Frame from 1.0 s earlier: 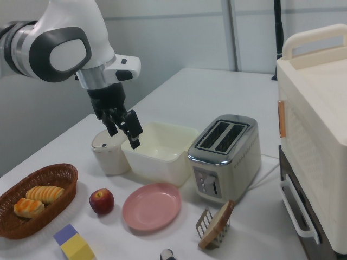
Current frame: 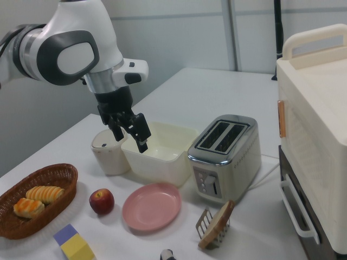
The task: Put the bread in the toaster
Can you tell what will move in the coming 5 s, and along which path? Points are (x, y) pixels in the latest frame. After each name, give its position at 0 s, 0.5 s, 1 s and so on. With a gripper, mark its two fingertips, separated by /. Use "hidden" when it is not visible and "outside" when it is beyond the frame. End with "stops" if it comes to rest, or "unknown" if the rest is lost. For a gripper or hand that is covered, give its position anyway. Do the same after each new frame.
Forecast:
slice of bread: (216, 225) (216, 225) (216, 225) (216, 225) (216, 225) (216, 225) (216, 225) (216, 226) (216, 208) (215, 190) (213, 168)
metal toast rack: (213, 229) (213, 229) (213, 229) (213, 229) (213, 229) (213, 229) (214, 229) (215, 229) (221, 230) (228, 230) (229, 230)
gripper: (144, 150)/(122, 140) (147, 148)/(125, 138) (185, 162)/(163, 151) (221, 190)/(199, 178) (237, 213)/(214, 202) (237, 215)/(215, 205) (237, 228)/(214, 217) (234, 230)/(221, 224) (227, 225)/(224, 223) (215, 192)/(211, 191) (198, 162)/(195, 161)

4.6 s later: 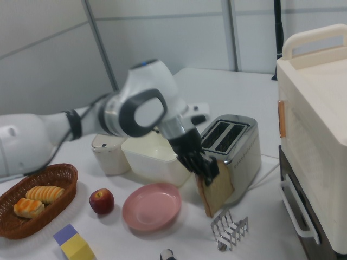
slice of bread: (215, 187) (213, 164) (211, 141) (209, 126) (204, 122) (201, 122) (197, 121) (202, 126) (210, 132) (217, 138) (219, 137)
gripper: (211, 184)/(208, 183) (196, 156)/(193, 155) (195, 133)/(192, 133) (205, 127)/(202, 127) (199, 121)/(196, 122) (200, 115)/(197, 115) (196, 119)/(193, 120) (191, 122)/(188, 123) (197, 127)/(195, 128) (206, 120)/(189, 124) (197, 121)/(178, 121)

